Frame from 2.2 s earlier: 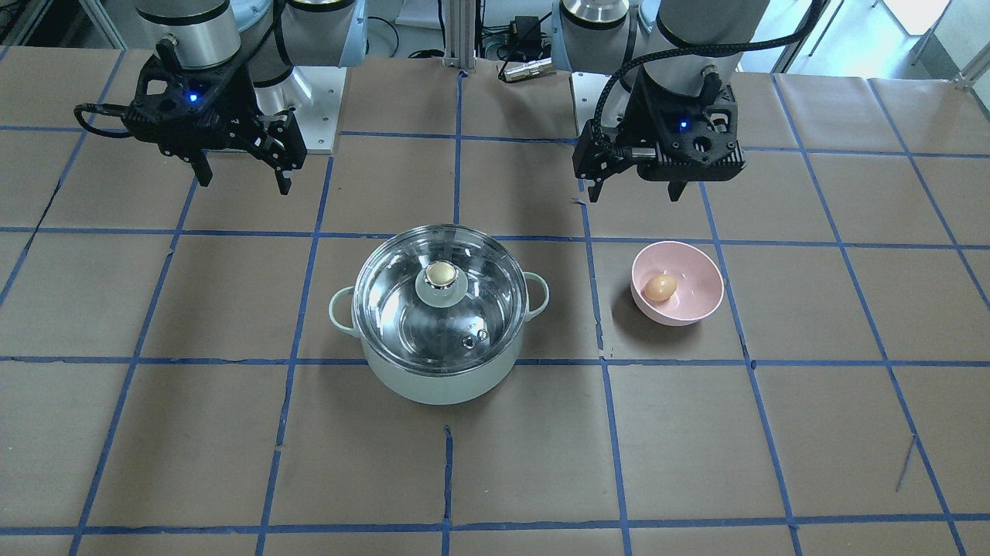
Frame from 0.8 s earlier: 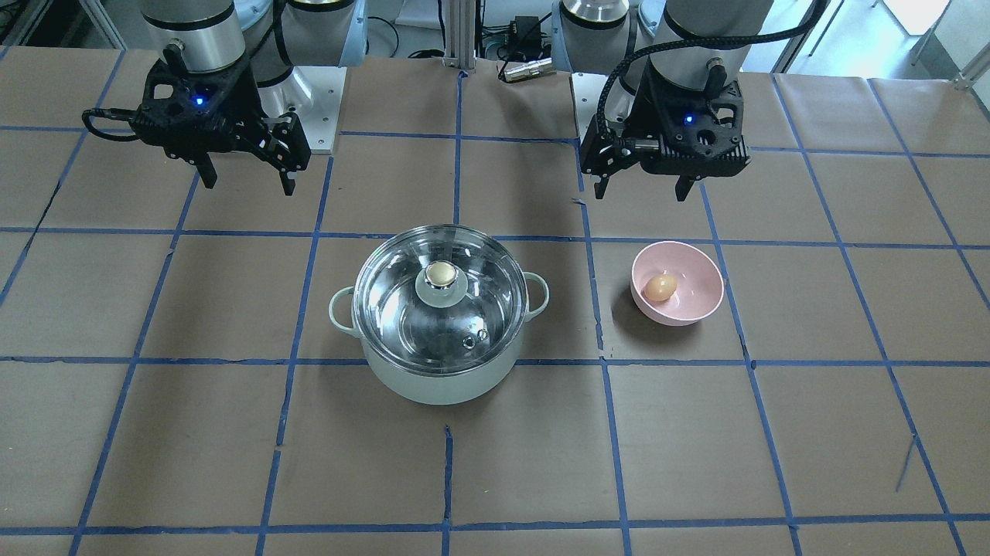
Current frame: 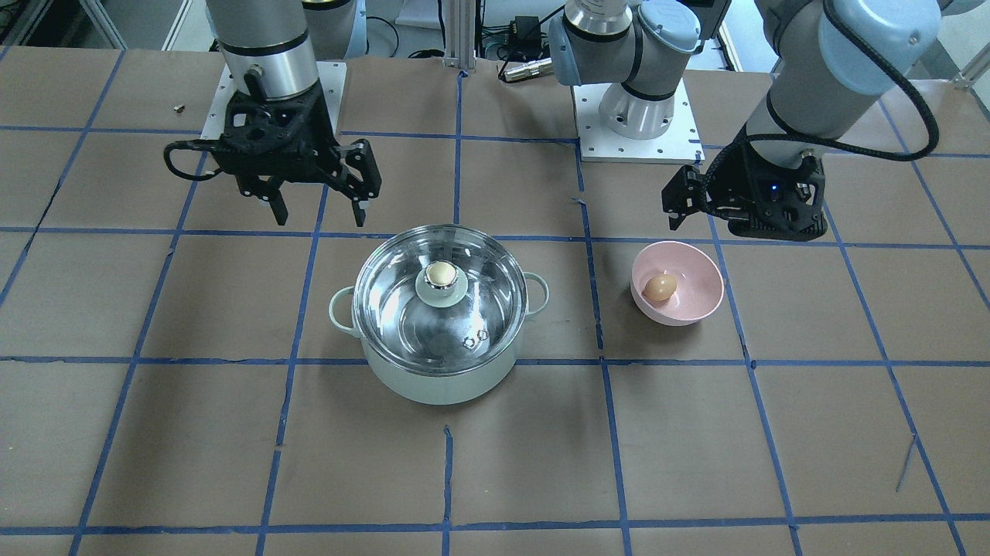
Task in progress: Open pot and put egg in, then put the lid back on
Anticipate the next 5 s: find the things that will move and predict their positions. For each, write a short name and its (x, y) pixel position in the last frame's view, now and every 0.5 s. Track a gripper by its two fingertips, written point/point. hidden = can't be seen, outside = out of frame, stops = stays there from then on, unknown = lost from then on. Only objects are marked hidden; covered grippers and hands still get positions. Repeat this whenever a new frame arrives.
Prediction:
glass pot lid: (441, 297) (441, 297) (441, 297) (424, 291) (389, 280) (355, 269) (309, 259) (263, 250) (224, 241) (215, 233) (207, 225)
robot's left gripper: (737, 229)/(672, 224) (738, 257)/(681, 244) (718, 290)/(664, 279) (712, 289)/(659, 281) (701, 282)/(650, 275) (696, 280)/(646, 274) stops
robot's right gripper: (356, 225)/(285, 223) (450, 259)/(383, 258) (469, 284)/(403, 283) (465, 289)/(408, 288) (445, 292)/(410, 291) (382, 259)/(343, 260) (304, 236)/(263, 237) (280, 232)/(237, 233) (250, 232)/(205, 233) (243, 227)/(198, 229) (228, 211)/(183, 214)

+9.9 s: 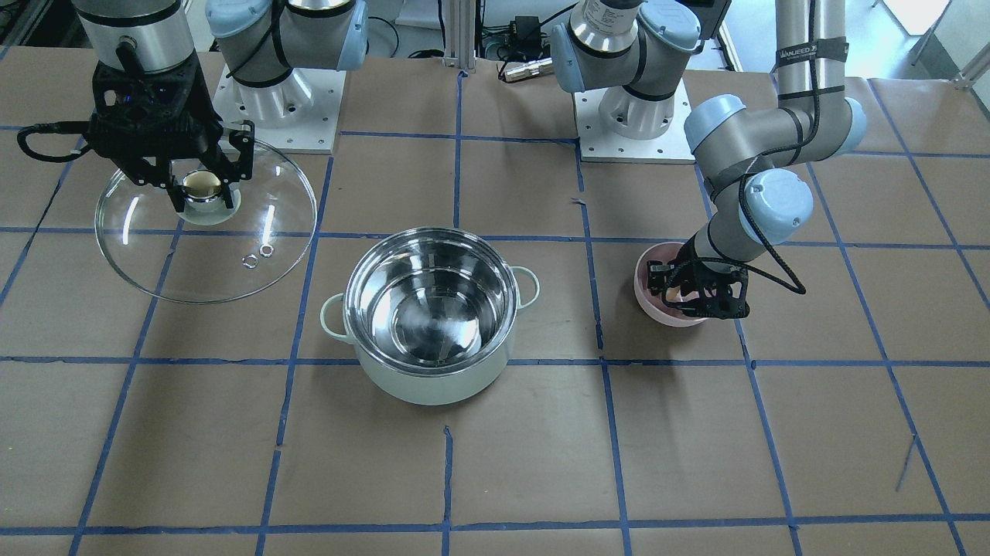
glass pot lid: (206, 219) (206, 219) (205, 219) (204, 219) (203, 219) (202, 219) (201, 219) (202, 220) (202, 221) (217, 225) (291, 253)
brown egg: (674, 292) (681, 283) (682, 277) (681, 273) hidden hidden (434, 348) (431, 339) (428, 330) (423, 319) (409, 311)
robot's left gripper: (680, 291)/(654, 290) (691, 286)/(664, 285) (703, 277)/(674, 276) (660, 283)/(628, 281) (544, 306)/(509, 307) (459, 324)/(426, 323) (448, 323)/(417, 322) (453, 321)/(422, 321) (460, 317)/(407, 317) (521, 298)/(455, 298) (650, 236)/(579, 237)
robot's right gripper: (230, 207)/(186, 210) (230, 207)/(186, 210) (228, 207)/(184, 210) (228, 207)/(184, 210) (228, 207)/(184, 210) (227, 208)/(183, 211) (226, 208)/(182, 211) (226, 208)/(182, 211) (227, 208)/(183, 211) (235, 211)/(192, 214) (293, 246)/(252, 250)

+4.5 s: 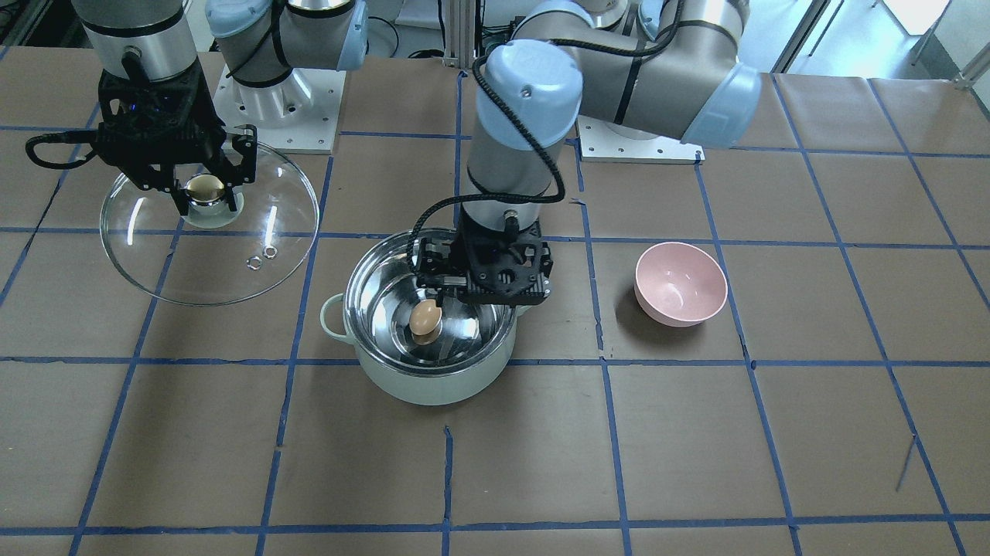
glass pot lid: (210, 222) (284, 251) (359, 279) (402, 294) (414, 296) (426, 298) stops
brown egg: (424, 320) (410, 312) (397, 304) (390, 299) stops
robot's left gripper: (509, 303)/(445, 301) (643, 240)/(572, 241) (685, 206)/(611, 209) (673, 205)/(599, 202) (672, 208)/(599, 204) (675, 211)/(602, 206) stops
robot's right gripper: (234, 210)/(191, 214) (283, 242)/(242, 246) (389, 274)/(350, 277) (427, 283)/(390, 285) (452, 292)/(415, 294) (451, 293)/(416, 294) (451, 294)/(416, 294) (450, 293)/(415, 293) (448, 293)/(413, 293) (447, 293)/(402, 293) (362, 291)/(301, 289)

